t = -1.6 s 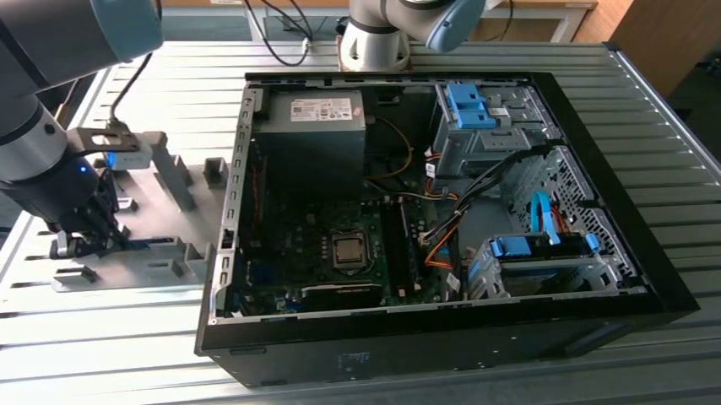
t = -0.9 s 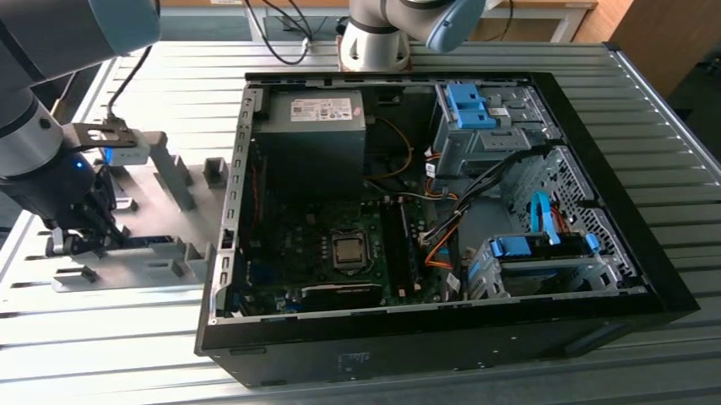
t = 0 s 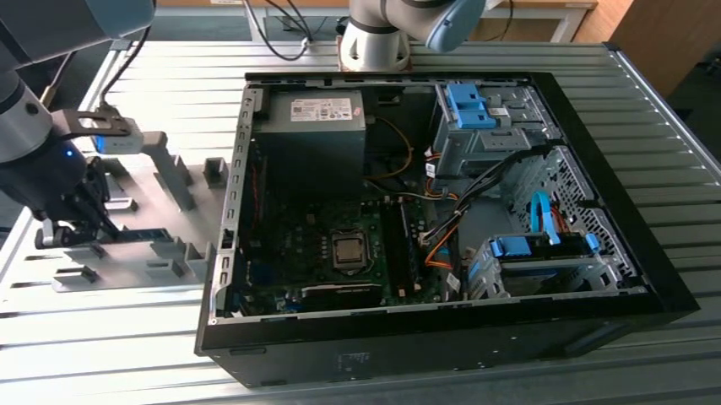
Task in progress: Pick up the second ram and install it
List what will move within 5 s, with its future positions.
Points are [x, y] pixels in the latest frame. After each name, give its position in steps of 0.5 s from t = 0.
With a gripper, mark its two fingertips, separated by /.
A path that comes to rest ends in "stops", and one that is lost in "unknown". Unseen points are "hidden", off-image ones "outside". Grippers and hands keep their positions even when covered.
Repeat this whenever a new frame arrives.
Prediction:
RAM stick: [107, 240] [105, 237] [103, 236] [103, 235] [102, 234] [101, 233] [101, 231] [100, 230] stops
gripper: [109, 236]/[108, 239] [107, 234]/[106, 236] [107, 233]/[106, 236] [106, 233]/[105, 235] [105, 232]/[104, 235] [104, 231]/[103, 233] [103, 230]/[103, 233] [102, 229]/[101, 231] stops

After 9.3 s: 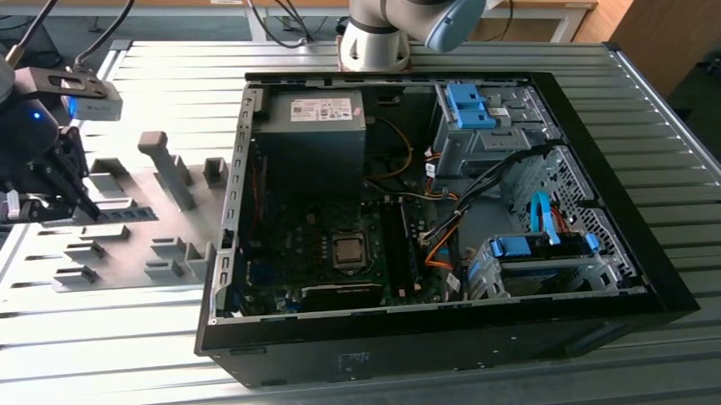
RAM stick: [91, 217] [90, 216] [89, 214] [88, 212] [87, 211] [85, 209] [83, 206] [81, 204] [78, 201] [76, 198] [73, 196]
gripper: [90, 217]/[89, 219] [89, 215]/[88, 218] [87, 214]/[86, 216] [86, 212]/[85, 215] [84, 210]/[83, 213] [82, 208]/[81, 211] [80, 206]/[79, 208] [78, 203]/[77, 206] [75, 201]/[74, 204] [73, 198]/[71, 201] [70, 195]/[69, 198]

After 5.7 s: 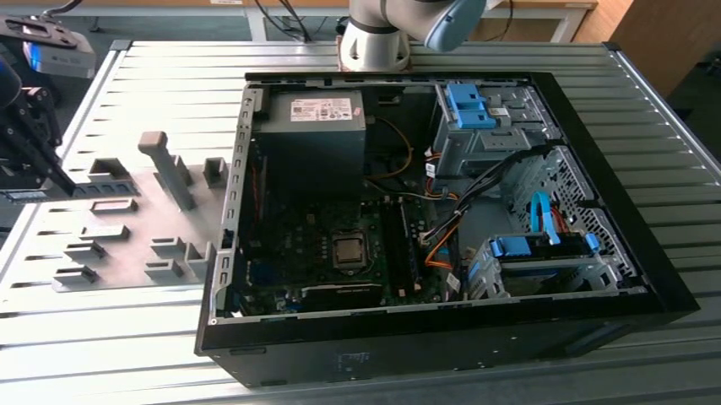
RAM stick: [70, 192] [67, 189] [66, 187] [63, 185] [60, 180] [57, 177] [54, 175] [52, 172] [49, 170] [46, 167] [42, 164]
gripper: [66, 192]/[65, 194] [64, 189]/[62, 192] [61, 186]/[60, 189] [59, 184]/[58, 187] [55, 180]/[54, 183] [53, 178]/[52, 181] [51, 176]/[50, 179] [49, 173]/[47, 176] [46, 171]/[45, 174] [44, 168]/[42, 171] [41, 165]/[39, 168]

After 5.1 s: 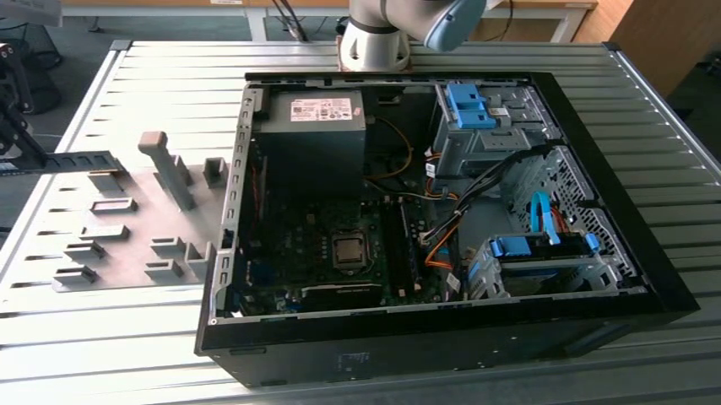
RAM stick: [42, 163] [38, 161] [36, 158] [33, 154] [29, 150] [25, 145] [21, 142] [18, 138] [14, 133] [10, 128] [6, 123]
gripper: [40, 165]/[39, 167] [37, 161]/[36, 164] [34, 158]/[32, 161] [31, 155]/[29, 158] [27, 150]/[25, 153] [22, 146]/[21, 149] [19, 142]/[17, 145] [15, 139]/[13, 142] [11, 135]/[9, 137] [6, 129]/[4, 132] [1, 124]/outside

